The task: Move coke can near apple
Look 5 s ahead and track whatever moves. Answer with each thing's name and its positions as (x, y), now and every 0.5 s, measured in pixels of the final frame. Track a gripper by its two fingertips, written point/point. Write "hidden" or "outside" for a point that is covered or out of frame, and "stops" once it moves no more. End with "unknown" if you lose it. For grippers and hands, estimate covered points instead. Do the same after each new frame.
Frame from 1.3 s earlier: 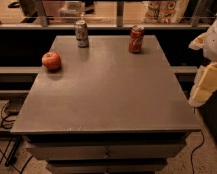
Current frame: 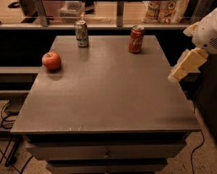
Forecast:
red coke can: (136, 39) (136, 39) (136, 39) (136, 39) (136, 39) (136, 39) (136, 39) (136, 39) (136, 39) (130, 38) (125, 37)
robot gripper with yellow fingers: (171, 79)/(185, 32) (163, 72)/(181, 31) (156, 65)/(177, 30) (149, 59)/(173, 29) (144, 55)/(168, 27) (139, 51)/(164, 25) (130, 46)/(154, 25) (126, 43)/(147, 25) (123, 40)/(139, 26) (119, 37)/(128, 27) (115, 34)/(123, 26)

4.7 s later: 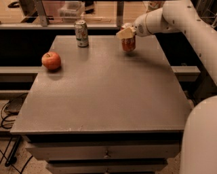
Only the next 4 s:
red coke can: (128, 37) (123, 37) (117, 36) (110, 38) (94, 41) (80, 45) (75, 50) (71, 54) (73, 57)
robot gripper with yellow fingers: (118, 35)/(125, 27) (113, 34)/(121, 26) (106, 33)/(115, 25) (99, 35)/(107, 26) (83, 39)/(92, 29) (70, 43)/(79, 33) (64, 48)/(73, 37) (60, 54)/(70, 40) (59, 63)/(71, 40)

